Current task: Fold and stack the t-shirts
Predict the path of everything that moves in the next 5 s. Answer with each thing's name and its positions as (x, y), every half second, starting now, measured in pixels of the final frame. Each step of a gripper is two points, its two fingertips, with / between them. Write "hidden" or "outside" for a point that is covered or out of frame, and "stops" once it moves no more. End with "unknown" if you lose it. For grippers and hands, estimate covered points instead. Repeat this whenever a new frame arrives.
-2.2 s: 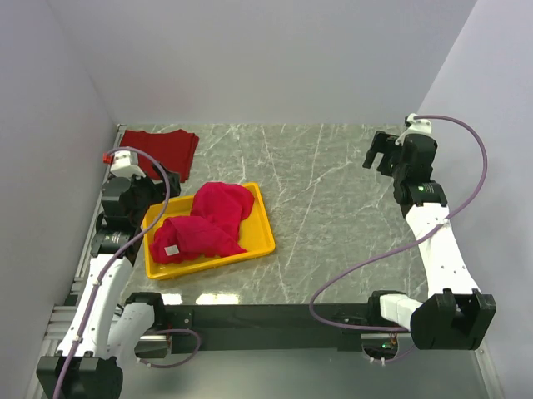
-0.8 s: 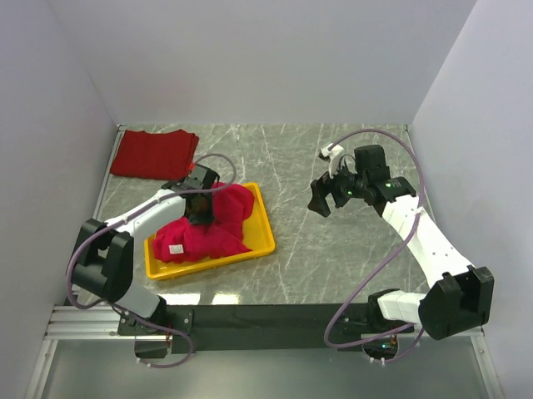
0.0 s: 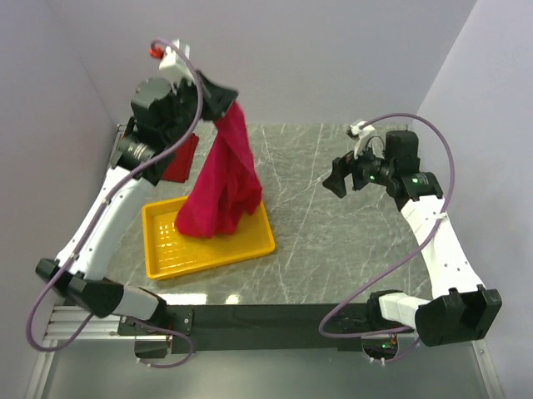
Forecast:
bright pink t-shirt: (222, 181) (277, 94) (277, 134) (286, 173) (286, 185) stops
yellow plastic tray: (208, 230) (208, 230) (208, 230) (208, 230) (208, 230) (208, 230) (208, 230) (208, 230) (202, 229) (173, 234) (144, 242)
robot's left gripper: (237, 92)/(237, 92) outside (288, 33)/(288, 33) (316, 127)/(316, 127) (301, 158)/(314, 157) (218, 136)/(246, 136) (160, 176)/(188, 165) (133, 182)/(159, 167) (132, 181)/(160, 168) (127, 178)/(155, 164) (125, 180)/(153, 165)
robot's right gripper: (324, 182)/(344, 168) (340, 173)/(363, 162) (345, 174)/(368, 166) (343, 185)/(366, 176) (338, 196)/(358, 183) (299, 239)/(304, 215) (262, 265)/(253, 239) (240, 265)/(233, 246) (229, 256)/(229, 253) (192, 261)/(191, 258) (165, 271)/(164, 268)

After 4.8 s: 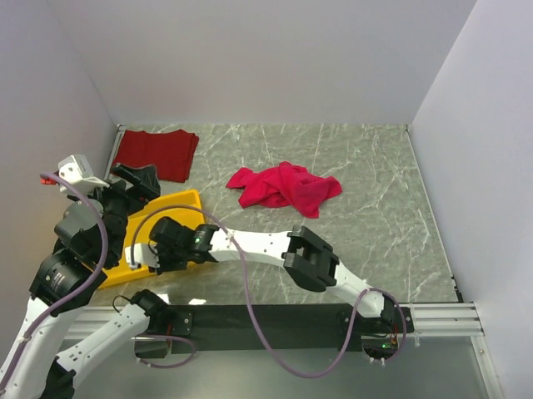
yellow plastic tray: (145, 240) (142, 245) (139, 235) (132, 235) (152, 216) (202, 136) (315, 142) (390, 158) (400, 165) (399, 160) (398, 157)
robot's left gripper: (125, 179)/(153, 164) (127, 178)/(154, 164) (133, 176)/(161, 162) (132, 176)/(160, 162) (132, 176)/(159, 162) (133, 173)/(159, 159) (141, 173)/(166, 159) (159, 167)/(184, 155) (167, 167)/(193, 155) (172, 168)/(197, 157) (193, 167)/(219, 160)
robot's right gripper: (166, 267)/(166, 265) (174, 270)/(173, 267) (180, 253)/(179, 250) (175, 248)/(173, 246) (190, 235)/(189, 232) (223, 172)/(223, 169) (310, 172)/(312, 170) (356, 174)/(358, 173) (364, 175)/(367, 175) (365, 168)/(369, 167) (352, 161)/(369, 154)

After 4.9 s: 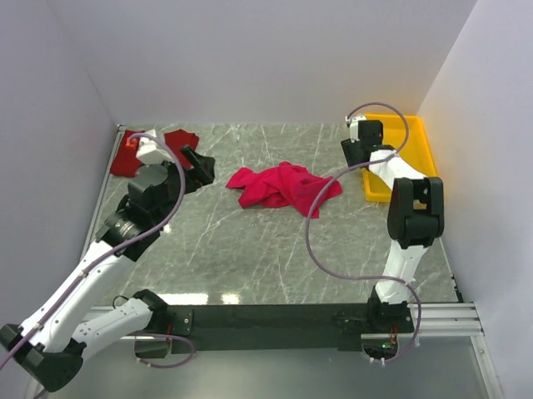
bright pink t-shirt: (285, 187) (285, 187) (285, 187) (286, 188) (282, 205) (293, 229) (297, 235) (297, 235) (298, 237) (295, 218) (292, 211)
robot's left gripper: (187, 167)/(212, 158) (245, 186)/(265, 191) (234, 184)/(256, 188) (214, 188)/(237, 191) (220, 184)/(240, 199) (245, 200)/(260, 210) (287, 206)/(295, 222) (312, 217)/(311, 235) (310, 228)/(310, 228) (303, 193)/(303, 193) (292, 183)/(292, 183)
robot's right gripper: (355, 163)/(372, 158) (328, 189)/(336, 176) (304, 198)/(309, 185) (302, 184)/(302, 184) (314, 232)/(314, 232) (341, 274)/(339, 265) (346, 236)/(350, 229) (352, 227)/(358, 222) (351, 226)/(356, 221) (346, 233)/(353, 225) (323, 217)/(337, 204)

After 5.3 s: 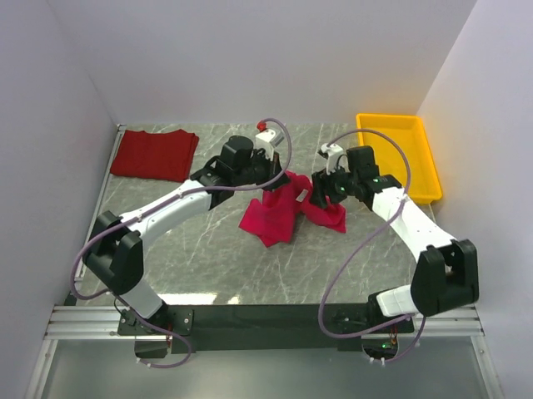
bright pink t-shirt: (290, 209) (287, 212) (281, 214) (250, 195) (234, 192) (241, 206) (264, 221) (264, 221) (264, 221) (264, 222) (288, 210)
robot's left gripper: (290, 180)/(290, 180) (284, 183)/(284, 183) (277, 184)/(277, 184) (248, 163)/(248, 163) (172, 96)/(172, 96) (266, 179)/(266, 179) (280, 194)/(290, 207) (222, 170)/(247, 178) (181, 208)/(206, 203) (174, 214)/(199, 206) (195, 217)/(219, 211)
robot's right gripper: (309, 201)/(323, 193) (294, 183)/(304, 178) (287, 184)/(287, 184) (267, 151)/(267, 151) (257, 109)/(257, 109) (300, 178)/(300, 178) (308, 222)/(310, 211) (290, 251)/(284, 234) (254, 224)/(252, 203) (256, 219)/(256, 219) (314, 175)/(314, 175)

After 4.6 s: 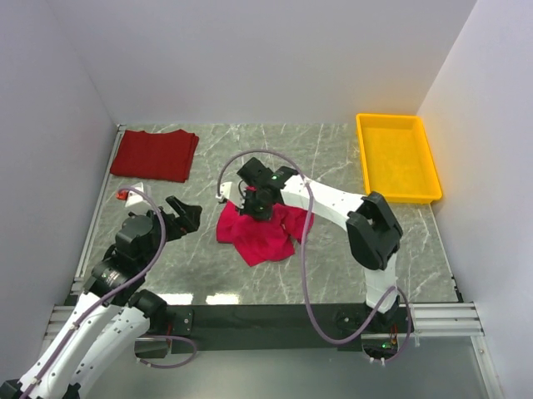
bright pink t-shirt: (264, 222) (291, 208) (301, 204) (301, 204) (301, 204) (303, 201) (307, 197) (309, 195) (307, 194) (287, 191) (275, 191)
robot's left gripper: (175, 214)/(199, 206) (199, 216)/(223, 211) (219, 218)/(241, 216) (214, 212)/(236, 211) (208, 221)/(231, 219) (210, 223)/(233, 220) (222, 208)/(245, 209) (247, 195)/(267, 196) (254, 207)/(254, 207) (212, 177)/(212, 177) (129, 164)/(129, 164)
robot's right gripper: (257, 219)/(257, 219) (322, 179)/(322, 179) (324, 192)/(338, 184) (303, 245)/(303, 229) (302, 231)/(303, 220) (300, 205)/(300, 205) (329, 162)/(329, 162) (333, 162)/(333, 162) (333, 156)/(333, 156) (336, 136)/(336, 136) (366, 117)/(366, 117)

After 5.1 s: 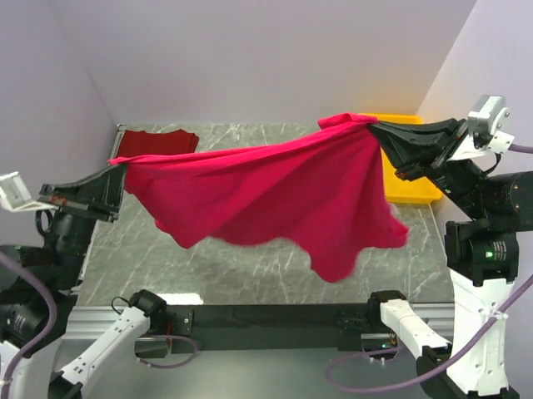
bright pink t-shirt: (275, 191) (287, 234) (288, 245) (288, 246) (288, 246) (288, 245) (288, 245) (288, 245) (284, 241) (284, 252) (284, 256)
robot's left gripper: (126, 158)/(126, 158) (206, 180)/(206, 180) (205, 213)/(205, 213) (192, 195)/(208, 190) (190, 215)/(206, 212) (201, 217)/(217, 217) (201, 220)/(212, 221) (207, 219)/(207, 219) (188, 196)/(188, 196) (189, 208)/(189, 208) (191, 214)/(191, 214)
robot's right gripper: (370, 116)/(370, 116) (312, 149)/(312, 149) (292, 173)/(292, 173) (291, 172)/(291, 172) (290, 171)/(290, 171) (289, 169)/(289, 169) (289, 169)/(289, 169) (289, 168)/(289, 168) (288, 167)/(288, 167) (269, 215)/(269, 215) (295, 213)/(297, 201)

